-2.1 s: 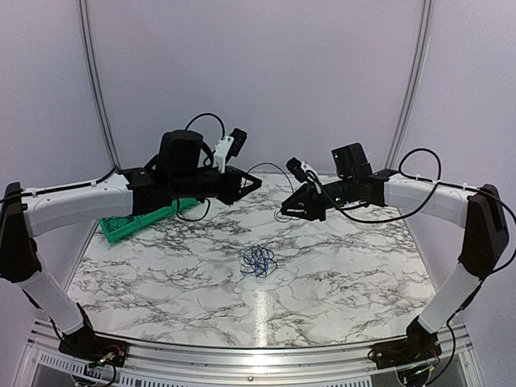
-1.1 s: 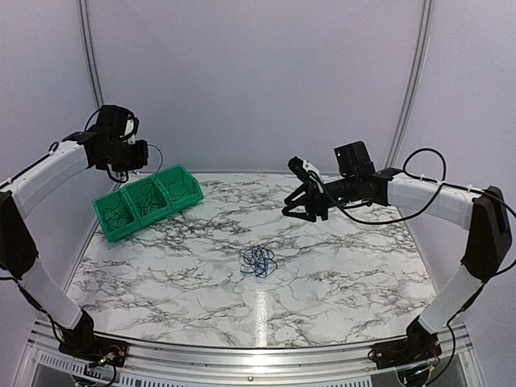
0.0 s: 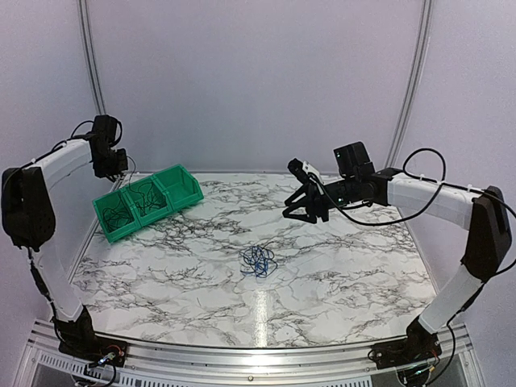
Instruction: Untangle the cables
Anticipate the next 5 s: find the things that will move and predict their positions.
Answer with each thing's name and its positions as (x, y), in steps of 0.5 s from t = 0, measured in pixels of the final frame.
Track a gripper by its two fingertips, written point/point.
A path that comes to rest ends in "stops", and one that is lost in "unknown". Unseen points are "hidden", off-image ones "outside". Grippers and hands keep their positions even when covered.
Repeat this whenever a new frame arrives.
thin black cable: (139, 187) (142, 192) (145, 196) stops
robot's left gripper: (117, 169)/(117, 169) (127, 179)/(127, 179) (138, 193)/(138, 193) (135, 196)/(141, 195) (126, 182)/(138, 180) (129, 184)/(142, 181) (128, 187)/(140, 182) (195, 179)/(209, 180) (226, 250)/(239, 254) (236, 254)/(249, 256) (242, 254)/(255, 256)
robot's right gripper: (284, 214)/(287, 204) (284, 217)/(286, 207) (284, 217)/(286, 208) (284, 219)/(287, 209) (285, 220)/(287, 210) (284, 220)/(286, 210) (284, 220)/(286, 210) (283, 224)/(285, 217) (278, 247)/(281, 242) (271, 247)/(274, 242) (268, 247)/(268, 247)

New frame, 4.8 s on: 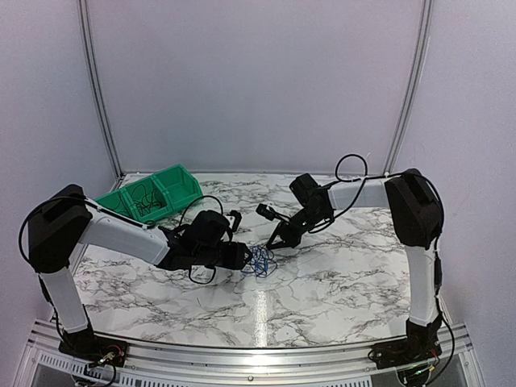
thin black cable: (260, 258) (268, 247) (276, 206) (286, 150) (283, 203) (278, 221) (278, 219) (269, 177) (297, 100) (332, 117) (305, 166)
thin blue cable: (258, 262) (264, 256) (279, 233) (281, 195) (282, 235) (282, 247) (281, 248) (267, 246) (266, 250) (267, 253) (268, 259)
thin blue cable: (258, 261) (264, 260) (277, 246) (277, 230) (280, 250) (281, 255) (281, 256) (270, 250) (269, 250) stops
robot's left gripper: (239, 254)/(252, 256) (253, 249)/(264, 250) (267, 254)/(269, 254) (266, 254)/(266, 254) (227, 241)/(240, 243) (250, 218)/(263, 225) (290, 214)/(296, 217) (297, 249)/(297, 249) (296, 252)/(296, 252) (290, 253)/(295, 254) (282, 229)/(292, 232)
robot's right gripper: (268, 248)/(268, 247) (268, 219)/(268, 219) (274, 165)/(274, 165) (294, 105)/(294, 105) (288, 165)/(288, 165) (275, 188)/(275, 188) (271, 186)/(271, 186) (276, 104)/(276, 104) (311, 59)/(311, 58) (332, 58)/(332, 58) (310, 123)/(311, 123)

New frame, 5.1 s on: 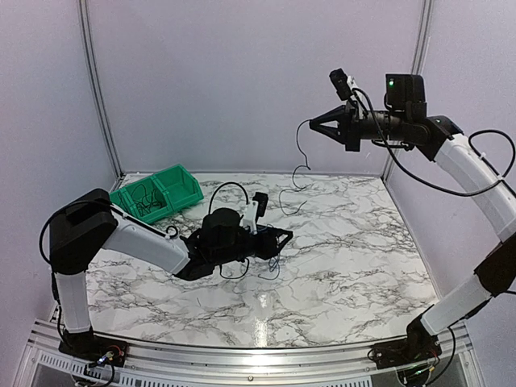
thin black cable: (299, 173) (305, 178) (295, 191) (297, 216) (307, 239) (302, 263) stops
thin blue cable: (268, 260) (251, 277) (243, 280) (240, 280) (240, 281) (240, 281) (240, 281) (242, 279) (251, 258) (263, 221) (263, 203)
robot's left gripper: (282, 234)/(292, 236) (243, 275)/(258, 281) (208, 272)/(222, 285) (215, 248)/(231, 262) (218, 257)/(233, 270) (221, 264)/(237, 275) (227, 262)/(243, 270) (229, 263)/(245, 271) (218, 277)/(233, 285) (216, 257)/(231, 266) (228, 237)/(244, 247)
robot's right gripper: (311, 125)/(311, 125) (310, 131)/(310, 131) (307, 143)/(307, 143) (307, 166)/(307, 166) (308, 193)/(311, 181) (267, 246)/(268, 233) (249, 259)/(249, 245) (243, 254)/(243, 254) (266, 214)/(266, 214) (273, 204)/(273, 204) (271, 179)/(271, 179)

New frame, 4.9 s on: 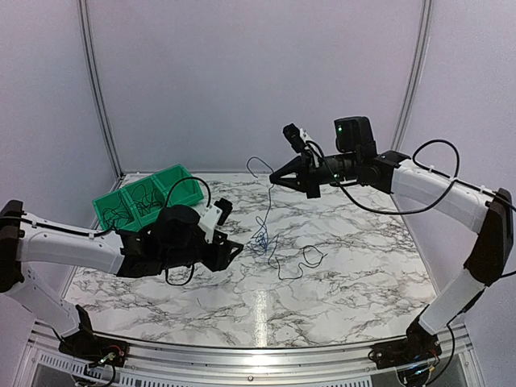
thin blue cable: (263, 205) (260, 193) (253, 193) (254, 193) (263, 170) (275, 162) (277, 178) (270, 182) (261, 184) (260, 184) (255, 185)
robot's left gripper: (227, 238)/(242, 248) (235, 243)/(249, 253) (251, 238)/(264, 247) (258, 240)/(259, 241) (238, 250)/(238, 250) (228, 251)/(228, 251) (212, 253)/(223, 255) (213, 231)/(229, 238) (245, 216)/(264, 228) (257, 210)/(266, 216) (264, 212)/(266, 213)
robot's right gripper: (271, 180)/(271, 180) (268, 163)/(268, 163) (262, 167)/(262, 167) (261, 168)/(261, 168) (283, 115)/(283, 115) (315, 89)/(315, 89) (297, 125)/(297, 125) (277, 129)/(277, 129) (264, 137)/(264, 137) stops

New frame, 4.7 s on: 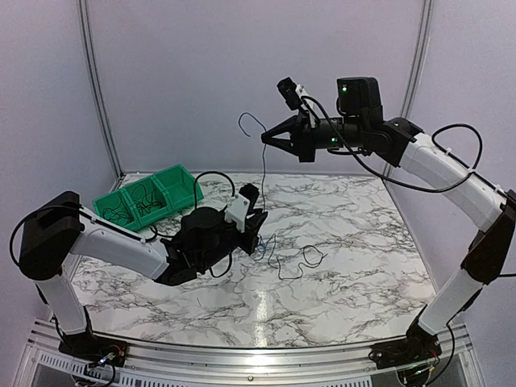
thin blue cable: (260, 184) (250, 186) (233, 182) (197, 155) (197, 159) (187, 167) (184, 171) (181, 174) (179, 182) (179, 188) (179, 190)
robot's left gripper: (262, 212)/(266, 215) (264, 212)/(264, 212) (236, 174)/(236, 174) (206, 148)/(206, 148) (194, 145)/(194, 145) (188, 148)/(188, 148) (184, 153)/(185, 153) (183, 148)/(183, 148) (181, 163)/(182, 163) (181, 180)/(181, 180) (182, 177)/(184, 176)
robot's right gripper: (262, 139)/(263, 139) (265, 138)/(265, 138) (281, 190)/(283, 189) (286, 194)/(289, 192) (295, 179)/(297, 175) (295, 180)/(297, 176) (294, 182)/(296, 178) (294, 186)/(296, 181) (293, 190)/(295, 186) stops

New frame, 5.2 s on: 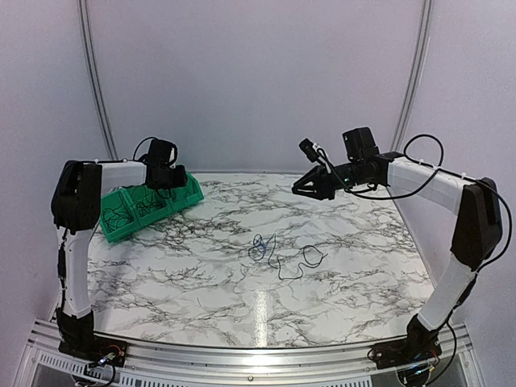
thin black cable: (302, 263) (302, 263) (302, 263) (302, 263) (302, 263) (302, 263) (302, 261) (302, 261) (298, 254) (285, 238) (226, 187)
robot's left gripper: (175, 180)/(185, 178) (159, 160)/(173, 159) (218, 196)/(233, 200) (226, 244)/(241, 248) (279, 260)/(294, 268) (298, 270)/(311, 276) (303, 271)/(303, 271) (291, 270)/(305, 272) (305, 270)/(308, 270) (281, 229)/(281, 229) (209, 177)/(209, 177)
robot's right gripper: (293, 191)/(295, 187) (293, 191)/(295, 187) (288, 209)/(290, 206) (296, 236)/(299, 231) (317, 258)/(320, 249) (336, 229)/(343, 221) stops

